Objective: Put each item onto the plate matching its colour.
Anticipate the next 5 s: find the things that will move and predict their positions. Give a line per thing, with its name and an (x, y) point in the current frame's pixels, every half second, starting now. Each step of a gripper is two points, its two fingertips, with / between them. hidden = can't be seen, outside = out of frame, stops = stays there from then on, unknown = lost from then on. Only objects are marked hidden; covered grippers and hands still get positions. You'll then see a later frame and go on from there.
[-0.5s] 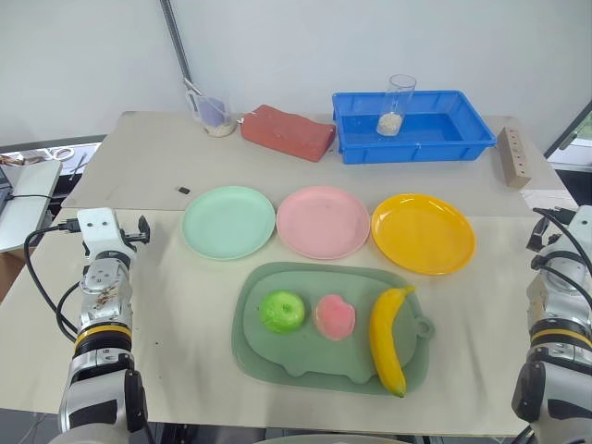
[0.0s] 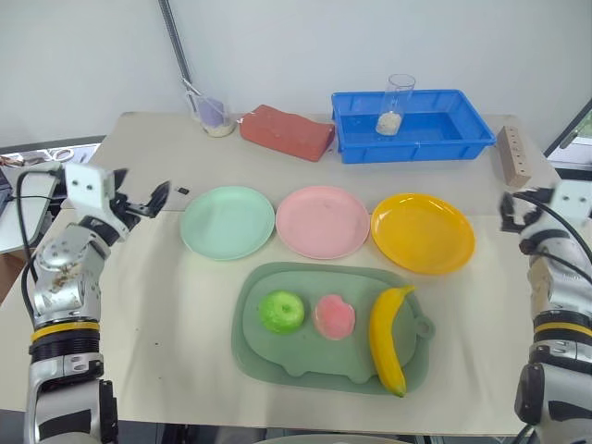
green apple: (285, 310) (285, 310) (285, 310) (258, 263) (225, 204) (224, 210) (224, 217) stops
pink peach: (337, 317) (337, 317) (337, 317) (337, 317) (337, 317) (337, 317) (337, 317) (337, 317) (328, 290) (306, 222) (334, 210)
left gripper: (169, 181)/(127, 169) (226, 255)/(209, 226) (283, 329)/(291, 283) (264, 277)/(257, 246) (237, 208)/(213, 195) (247, 220)/(224, 198) (289, 285)/(286, 241) (322, 336)/(334, 289) (328, 309)/(332, 270) (312, 234)/(296, 204) (339, 221)/(318, 193)
right gripper: (506, 192)/(548, 190) (426, 259)/(451, 232) (346, 327)/(354, 275) (316, 283)/(333, 236) (281, 226)/(307, 186) (299, 244)/(321, 206) (352, 308)/(365, 264) (375, 338)/(388, 290) (369, 320)/(387, 275) (358, 276)/(385, 239) (355, 244)/(389, 217)

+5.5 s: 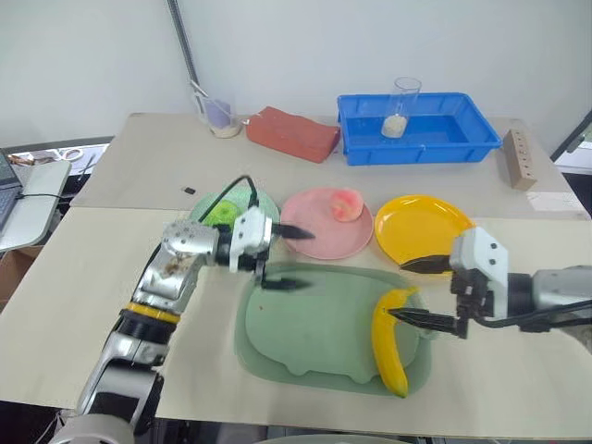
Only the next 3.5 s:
yellow banana: (388, 340) (388, 340) (391, 329) (408, 275) (425, 220) (425, 223) (425, 235) (425, 235)
left gripper: (312, 284)/(315, 237) (312, 322)/(317, 266) (315, 337)/(319, 277) (326, 309)/(326, 253) (337, 281)/(333, 230) (336, 274)/(330, 224) (296, 252)/(280, 213) (177, 196)/(139, 189)
right gripper: (387, 312)/(399, 267) (399, 313)/(394, 271) (410, 304)/(399, 273) (437, 266)/(434, 247) (464, 228)/(469, 220) (462, 237)/(472, 228) (473, 239)/(501, 218) (512, 217)/(546, 215)

